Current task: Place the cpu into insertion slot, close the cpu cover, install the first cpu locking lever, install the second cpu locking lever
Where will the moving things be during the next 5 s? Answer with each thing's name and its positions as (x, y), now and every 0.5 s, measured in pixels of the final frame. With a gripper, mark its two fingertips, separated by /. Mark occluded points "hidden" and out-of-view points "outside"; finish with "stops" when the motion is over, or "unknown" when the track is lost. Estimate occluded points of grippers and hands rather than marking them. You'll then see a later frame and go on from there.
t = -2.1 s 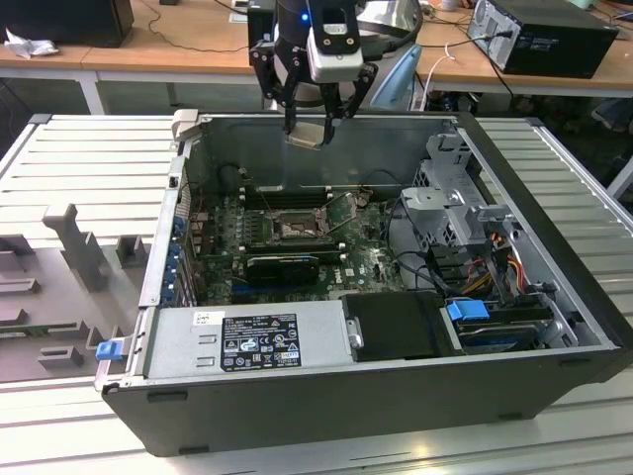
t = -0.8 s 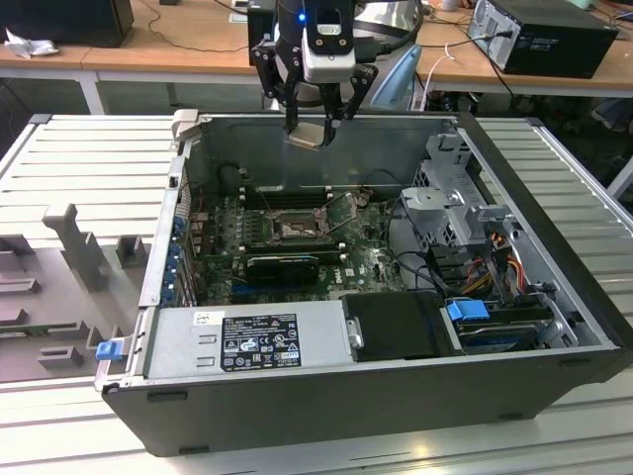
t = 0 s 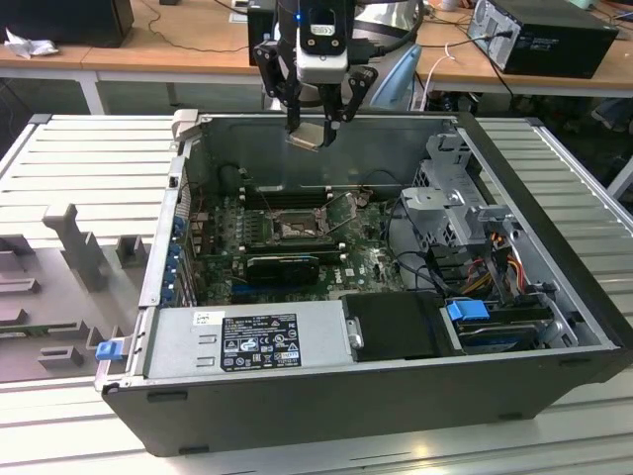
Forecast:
gripper: (327, 145)/(296, 134) (327, 145)/(297, 134) (327, 146)/(298, 134) (327, 147)/(299, 133) (327, 147)/(299, 133) (327, 147)/(300, 133) (327, 150)/(303, 134) (327, 152)/(305, 135) (327, 154)/(306, 136) stops

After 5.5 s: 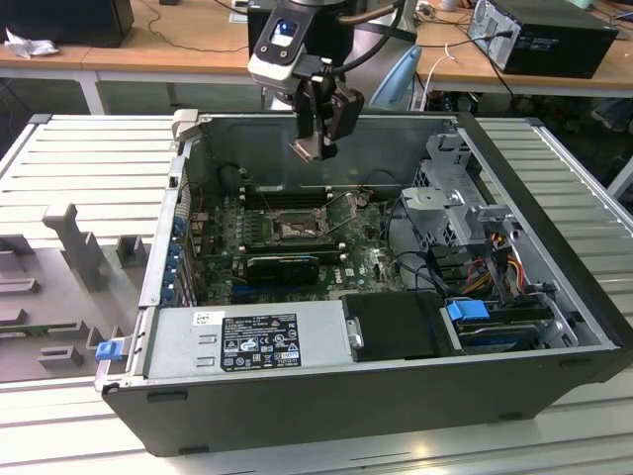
square silver CPU: (313, 146) (313, 148) (313, 150) (313, 152) (314, 153) (314, 161) (314, 168) (314, 174) (313, 179) (313, 183) (313, 185)
gripper: (326, 160)/(307, 142) (325, 161)/(308, 142) (325, 162)/(309, 143) (325, 163)/(310, 144) (324, 167)/(311, 147) (322, 175)/(314, 154) (320, 182)/(314, 161) (319, 188)/(313, 167) (318, 193)/(312, 172) (317, 196)/(312, 175) (317, 199)/(311, 178)

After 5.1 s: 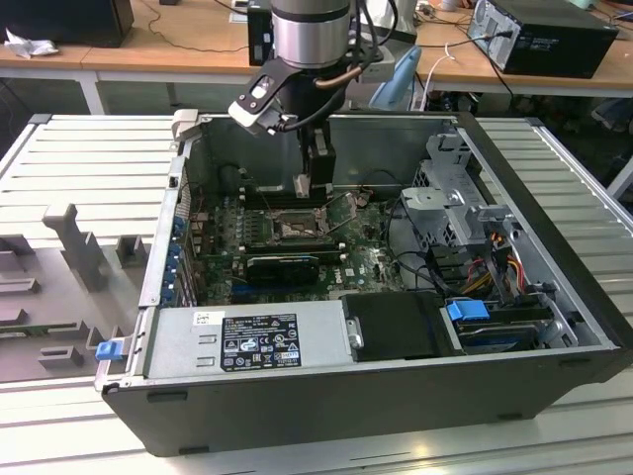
square silver CPU: (313, 186) (313, 187) (312, 189) (312, 193) (311, 196) (311, 198) (311, 200) (310, 201) (309, 204) (308, 208) (308, 211)
gripper: (317, 199)/(311, 178) (317, 201)/(312, 180) (316, 202)/(312, 181) (316, 206)/(311, 185) (315, 211)/(310, 190) (314, 212)/(310, 192) (313, 214)/(310, 193) (313, 214)/(310, 193) (312, 217)/(310, 196) (311, 222)/(308, 201) (310, 225)/(307, 204)

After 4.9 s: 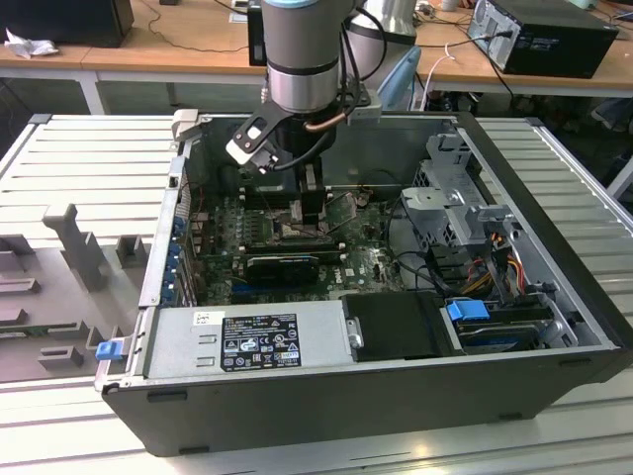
square silver CPU: (308, 211) (308, 212) (306, 213) (304, 214) (303, 214) (301, 216) (299, 218) stops
gripper: (310, 225)/(307, 204) (310, 226)/(307, 205) (309, 227)/(305, 206) (307, 229)/(304, 208) (303, 228)/(300, 207) (300, 231)/(298, 211) (300, 234)/(298, 214) (300, 237)/(297, 217) stops

